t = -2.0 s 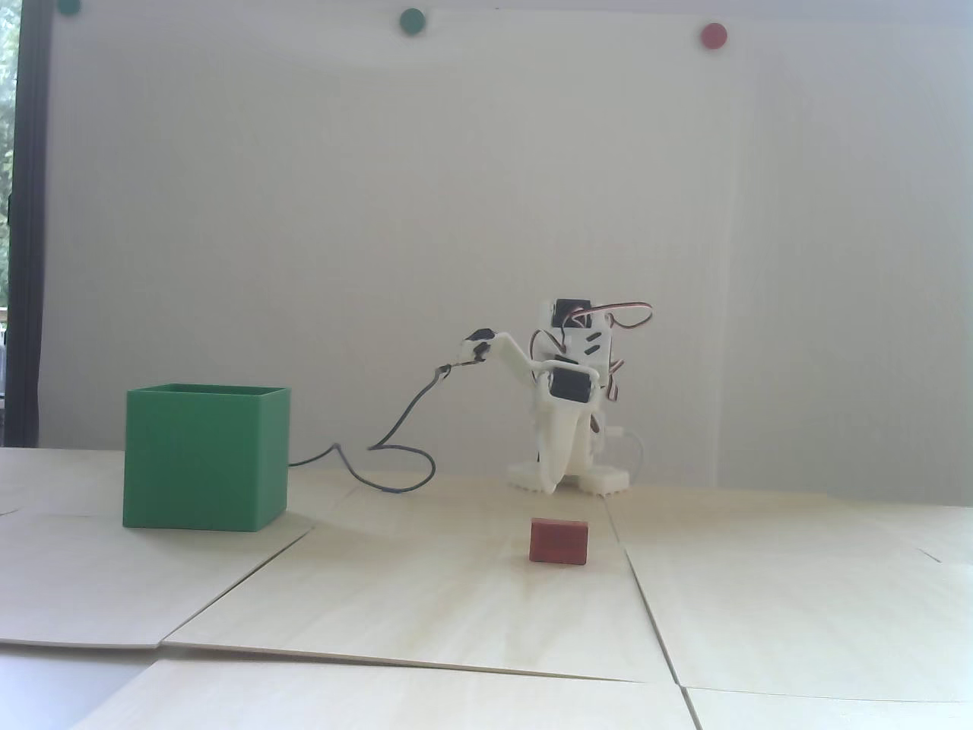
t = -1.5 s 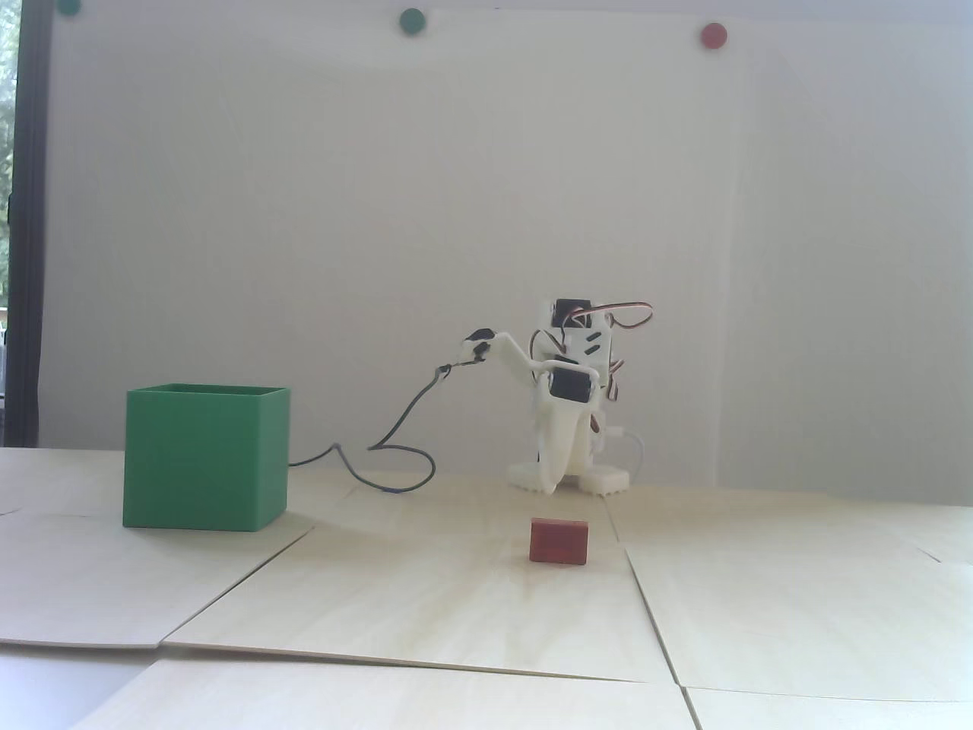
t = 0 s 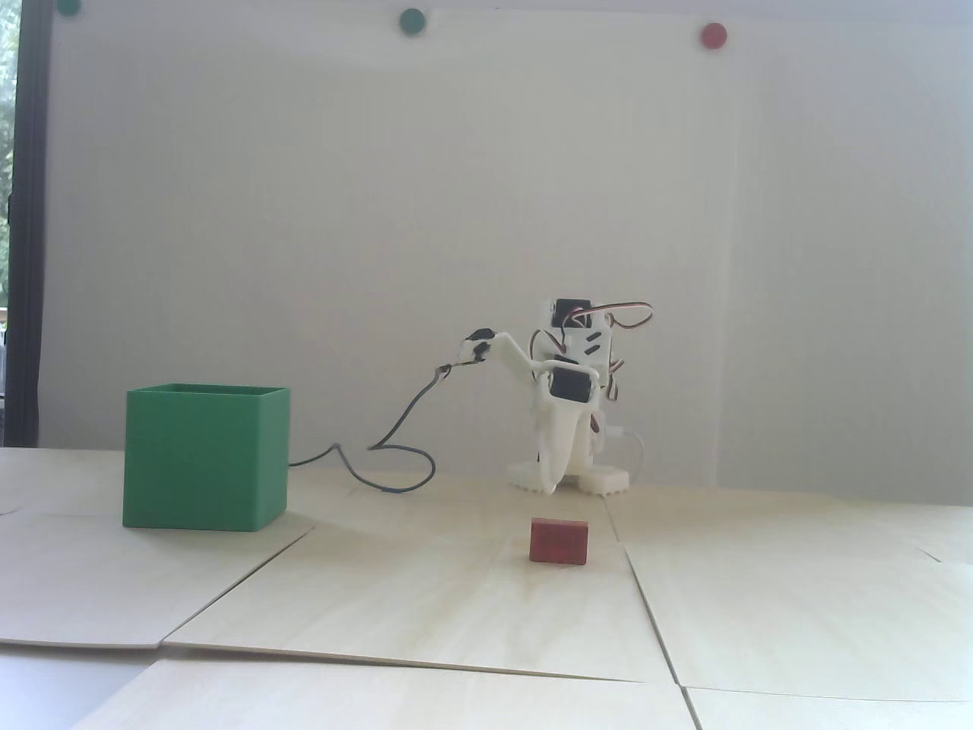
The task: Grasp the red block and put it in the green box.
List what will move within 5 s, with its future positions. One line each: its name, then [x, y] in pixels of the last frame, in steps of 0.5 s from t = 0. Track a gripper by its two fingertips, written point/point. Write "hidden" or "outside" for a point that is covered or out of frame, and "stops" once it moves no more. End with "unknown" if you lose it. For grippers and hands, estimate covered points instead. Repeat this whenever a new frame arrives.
gripper: [554, 480]/[558, 473] [555, 480]/[560, 473] [562, 484]/[567, 478] [556, 404]/[564, 397] [518, 457]/[529, 453] [499, 453]/[505, 447] [492, 464]/[497, 457] [485, 461]/[488, 455] [574, 473]/[584, 469] [569, 477]/[576, 474] [563, 477]/[567, 474]

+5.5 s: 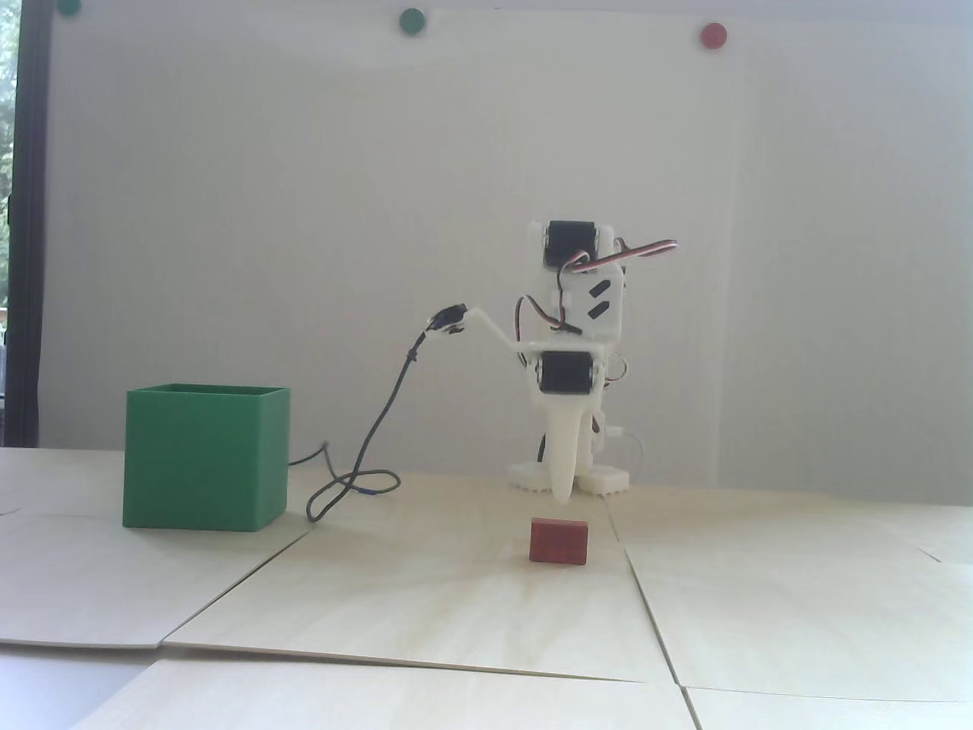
red block: [558, 541] [558, 541] [558, 541] [558, 541] [558, 541] [558, 541] [558, 541] [558, 541] [558, 540] [484, 470] [360, 354]
gripper: [561, 507]/[566, 506] [560, 514]/[566, 514] [561, 480]/[570, 475] [555, 481]/[568, 473] [535, 541]/[545, 542] [544, 542]/[556, 543] [563, 543]/[577, 545] [563, 544]/[577, 545] [562, 564]/[574, 565] [494, 509]/[497, 508] [339, 238]/[340, 230]

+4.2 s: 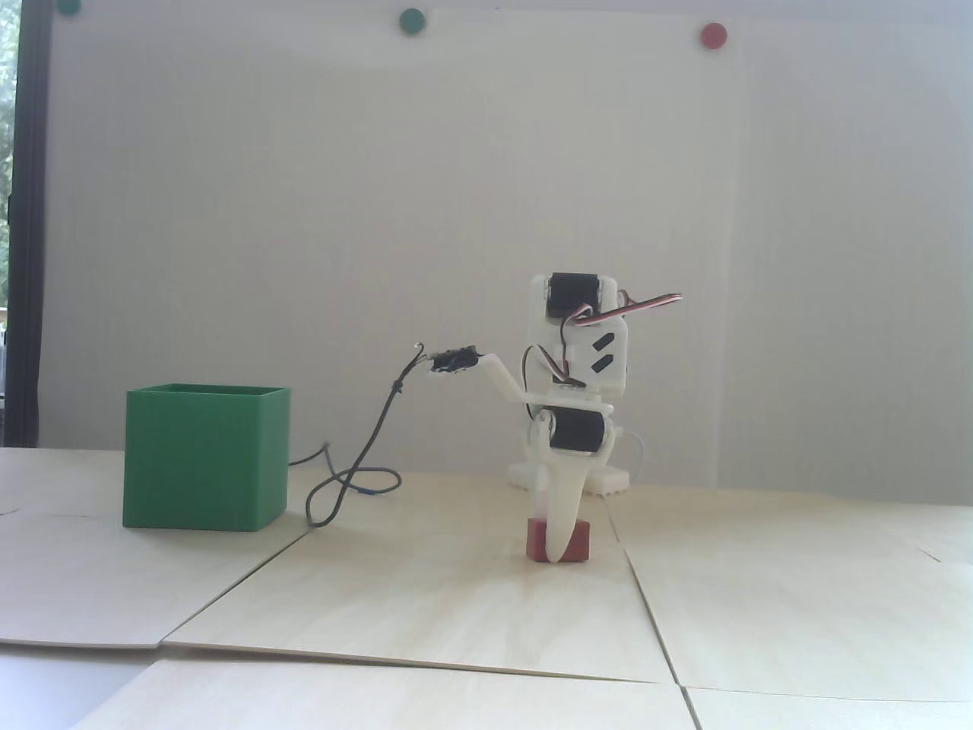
red block: [558, 540] [434, 424] [311, 308] [268, 298] [245, 314] [222, 331] hidden hidden hidden hidden hidden
gripper: [558, 561]/[563, 561] [423, 370]/[426, 364] [293, 262]/[294, 255] [241, 324]/[240, 318] [214, 330]/[213, 324] [203, 327]/[202, 321] [197, 327]/[194, 312] [262, 293]/[262, 278] [452, 320]/[452, 320] [522, 431]/[522, 431] [528, 474]/[528, 474]

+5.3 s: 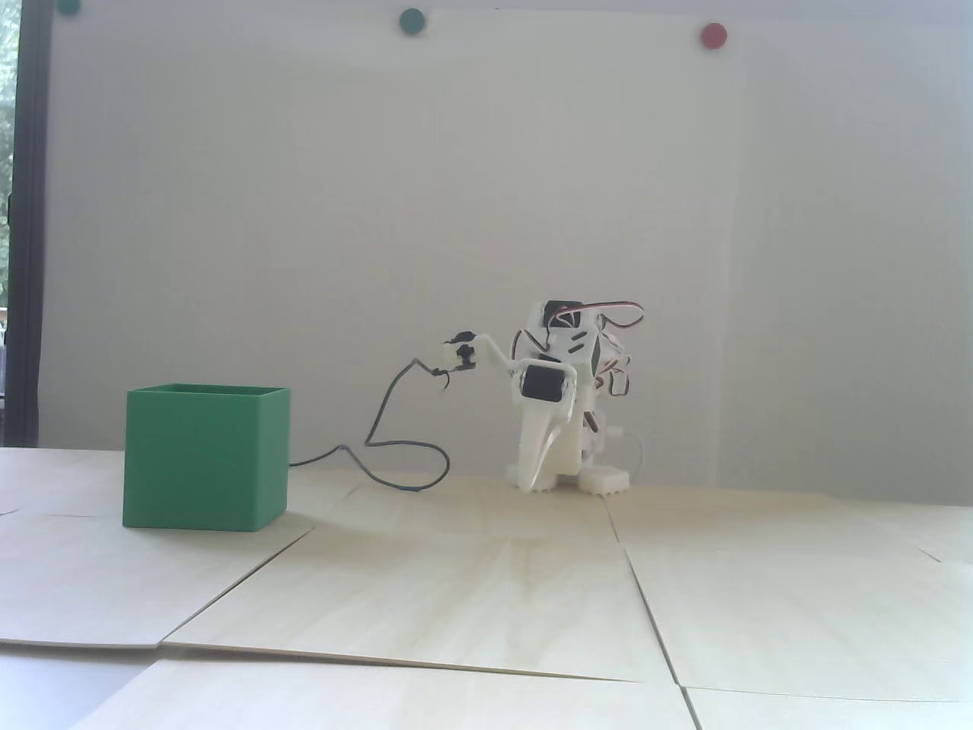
gripper: [530, 473]/[530, 473] [543, 485]/[543, 485] [543, 494]/[543, 494] stops

